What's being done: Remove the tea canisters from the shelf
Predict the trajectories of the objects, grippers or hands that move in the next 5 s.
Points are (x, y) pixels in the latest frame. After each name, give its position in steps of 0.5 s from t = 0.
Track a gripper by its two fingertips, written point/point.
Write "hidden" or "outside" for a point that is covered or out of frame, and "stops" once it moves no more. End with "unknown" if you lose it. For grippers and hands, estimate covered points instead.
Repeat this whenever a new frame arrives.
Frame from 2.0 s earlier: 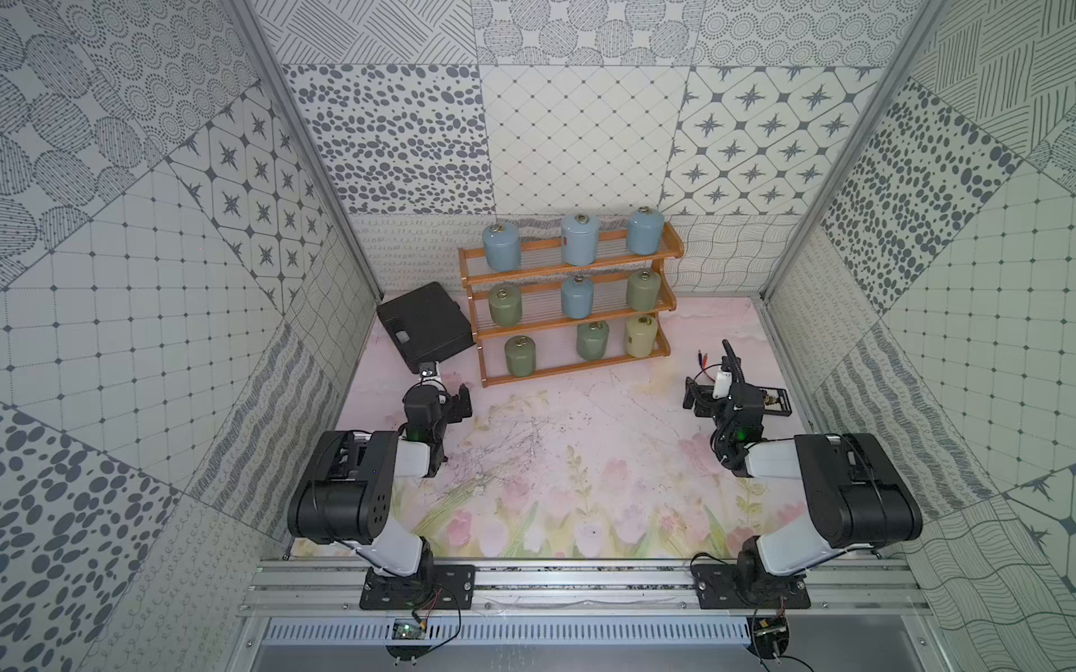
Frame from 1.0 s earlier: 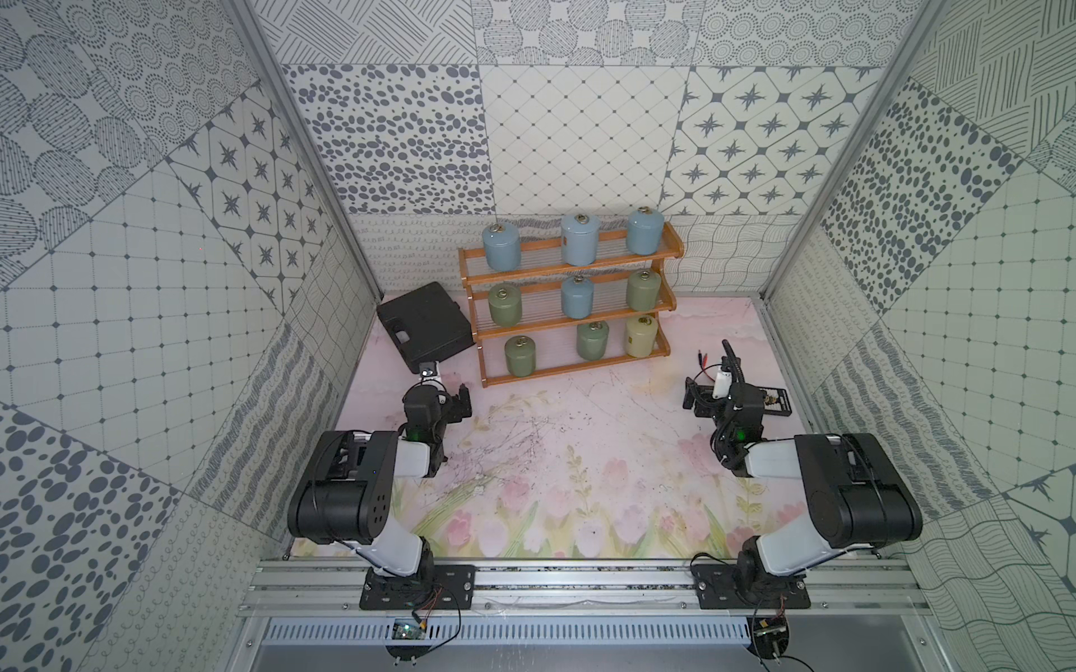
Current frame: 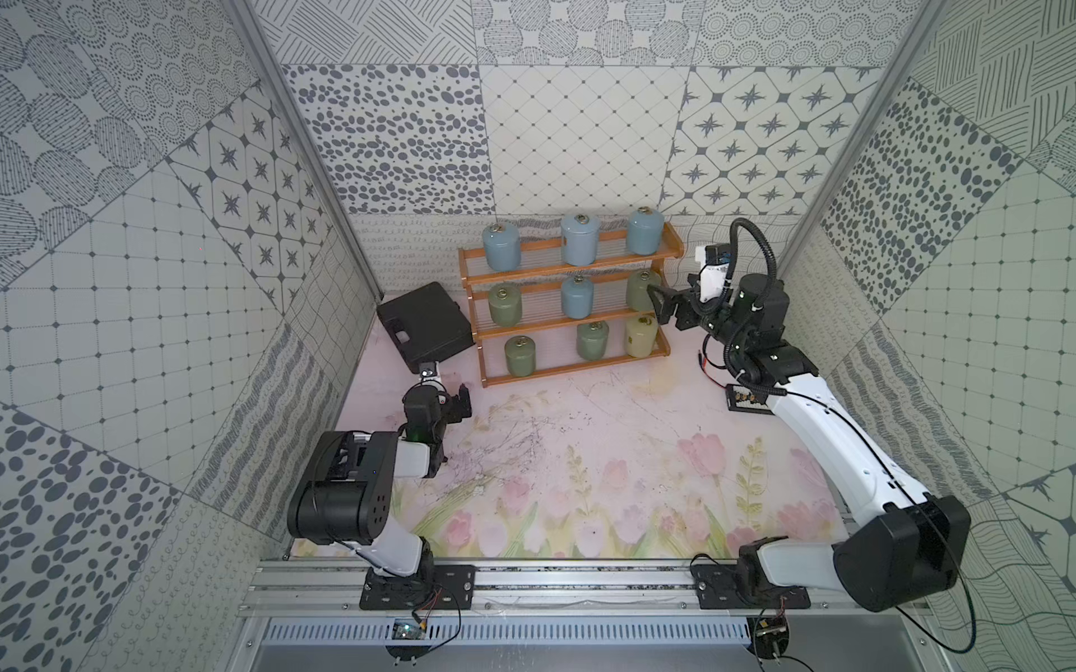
robot's left gripper: (425, 392)/(464, 388) (419, 370)/(461, 366) (446, 372)/(486, 372) (465, 380)/(504, 384) (469, 383)/(509, 388) (466, 386)/(506, 391) (463, 389)/(503, 395) (461, 392)/(502, 396) (462, 396)/(502, 400) stops
robot's right gripper: (648, 287)/(687, 278) (614, 275)/(651, 262) (595, 255)/(631, 242) (581, 253)/(617, 239) (579, 241)/(616, 227) (568, 231)/(603, 218) (565, 229)/(601, 216) (561, 232)/(597, 219) stops

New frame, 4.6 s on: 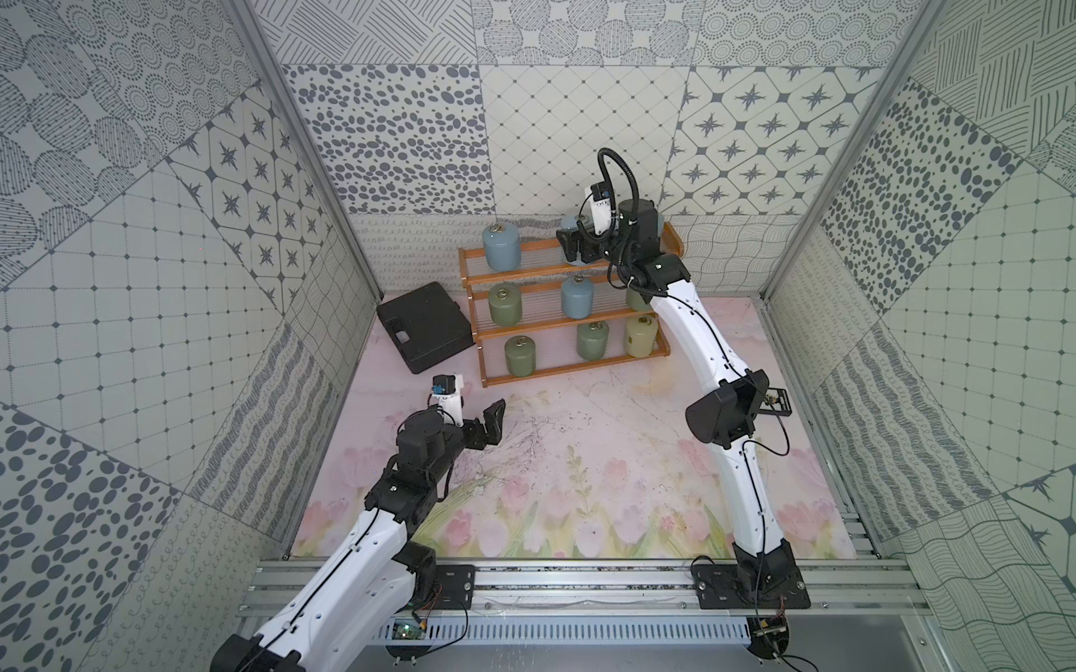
light blue tea canister: (580, 239) (580, 239) (580, 239) (579, 239) (581, 242) (589, 255) (606, 292) (609, 332) (602, 375) (599, 409) (589, 432)
robot's left gripper: (463, 399)/(503, 403) (463, 402)/(502, 405) (462, 405)/(502, 407) (462, 405)/(502, 408) (464, 405)/(503, 408) (465, 405)/(505, 409) (469, 405)/(507, 409) (474, 404)/(513, 409) (484, 397)/(522, 402) (494, 393)/(532, 400) (493, 392)/(531, 399)
robot's right gripper: (556, 232)/(592, 220) (555, 233)/(588, 222) (556, 233)/(585, 222) (554, 234)/(583, 223) (553, 238)/(581, 226) (561, 255)/(589, 242) (582, 297)/(611, 282) (584, 335)/(613, 317) (576, 385)/(604, 365) (576, 418)/(603, 397) (567, 444)/(592, 420)

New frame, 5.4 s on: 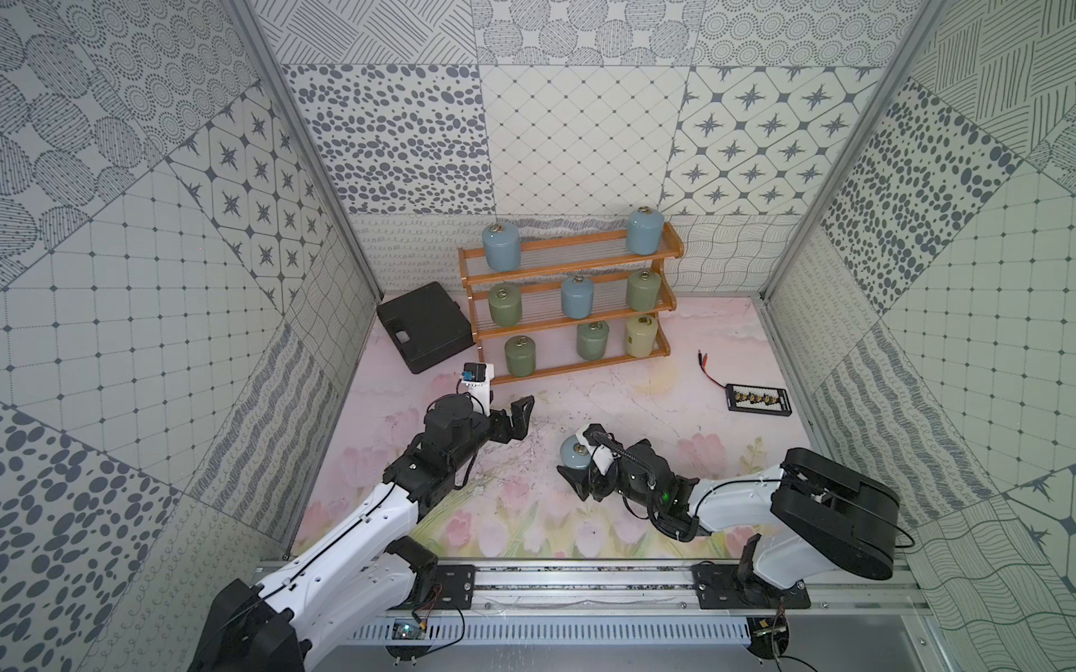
light blue tea canister: (580, 455) (576, 470) (572, 483) (570, 491) (570, 496) (571, 498) stops
robot's left gripper: (493, 393)/(532, 399) (494, 394)/(533, 399) (497, 394)/(537, 400) (499, 395)/(540, 402) (501, 396)/(542, 403) (500, 398)/(541, 406) (499, 399)/(541, 408) (497, 397)/(539, 406) (490, 392)/(534, 401) (481, 345)/(527, 356) (468, 278)/(512, 285)
robot's right gripper: (558, 469)/(581, 441) (551, 498)/(572, 467) (551, 504)/(572, 472) (547, 510)/(568, 478) (548, 514)/(569, 482) (549, 516)/(570, 483) (548, 516)/(571, 483) (548, 519)/(573, 482) (551, 510)/(578, 469) (572, 439)/(604, 408) (572, 431)/(602, 404)

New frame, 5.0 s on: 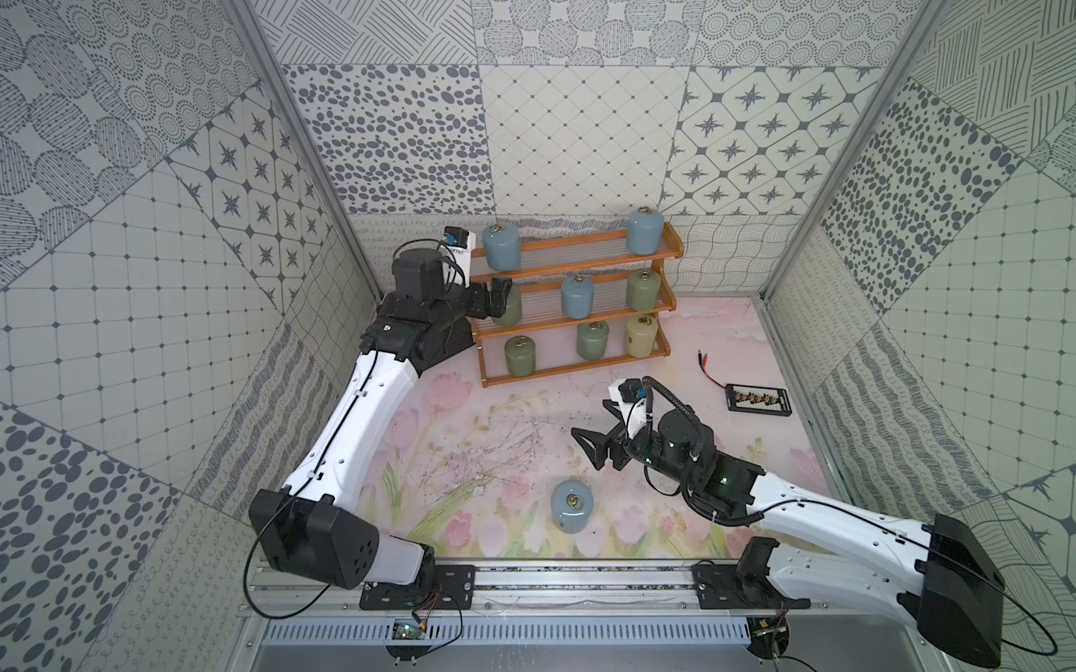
blue tea canister: (501, 245) (501, 245) (501, 245) (501, 245) (501, 245) (507, 252) (514, 260) (520, 268) (523, 318) (520, 377) (516, 421)
robot's left gripper: (468, 275)/(512, 282) (478, 246)/(517, 253) (485, 243)/(522, 250) (490, 237)/(525, 244) (495, 236)/(528, 242) (498, 236)/(528, 243) (509, 239)/(537, 246) (520, 252)/(548, 262) (523, 309)/(550, 322) (514, 364)/(543, 378) (510, 409)/(540, 424)
robot's right gripper: (572, 432)/(602, 405) (572, 435)/(603, 411) (574, 433)/(605, 410) (575, 432)/(606, 409) (576, 431)/(607, 409) (578, 434)/(609, 412) (583, 435)/(614, 414) (586, 436)/(618, 415) stops

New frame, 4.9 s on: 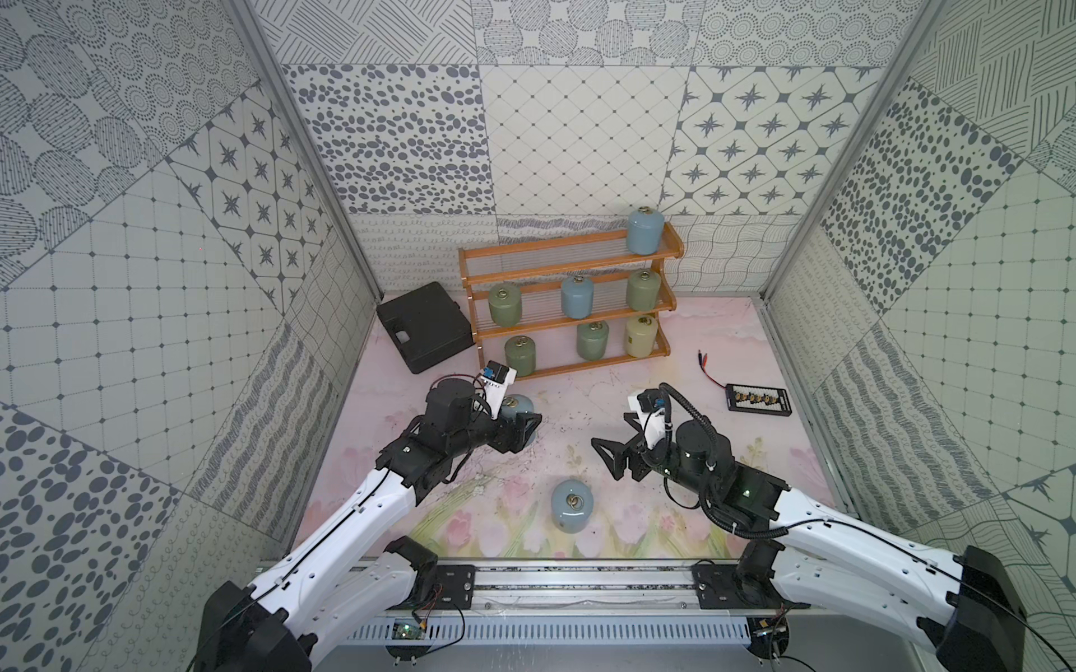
blue tea canister: (516, 417) (519, 451) (521, 476) (521, 487) (521, 489) (521, 492) (521, 497) (521, 501) (521, 505) stops
robot's left gripper: (510, 403)/(540, 418) (510, 440)/(539, 455) (512, 461)/(543, 476) (512, 472)/(543, 487) (511, 473)/(543, 486) (511, 476)/(543, 488) (510, 479)/(544, 492) (509, 482)/(544, 496) (510, 484)/(545, 499) (509, 490)/(544, 506) (508, 480)/(548, 497)

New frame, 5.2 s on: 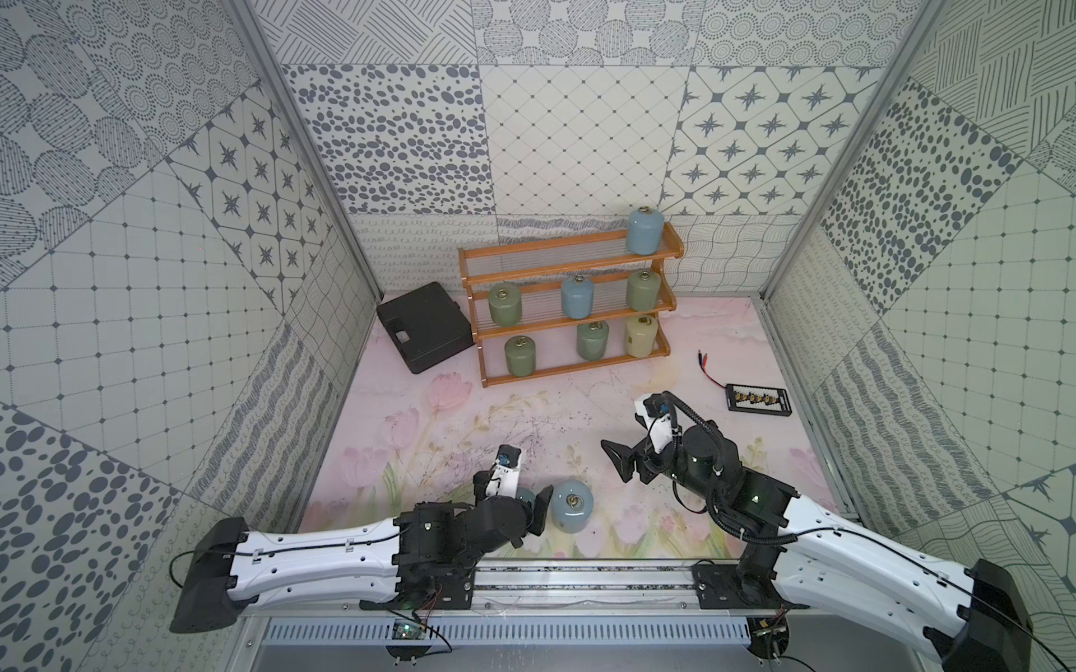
blue tea canister: (644, 230) (644, 230) (644, 230) (644, 230) (644, 230) (644, 230) (644, 230) (645, 234) (650, 255) (646, 309) (634, 353)
robot's left gripper: (508, 471)/(551, 488) (492, 430)/(537, 440) (508, 403)/(549, 412) (518, 405)/(557, 415) stops
robot's right gripper: (603, 442)/(636, 417) (617, 360)/(655, 345) (637, 276)/(676, 268) (632, 241)/(671, 230) (629, 226)/(668, 216) (623, 221)/(662, 212) (624, 220)/(656, 212) (624, 223)/(654, 214) (629, 238)/(659, 228) (624, 302)/(654, 290) (606, 372)/(635, 356)

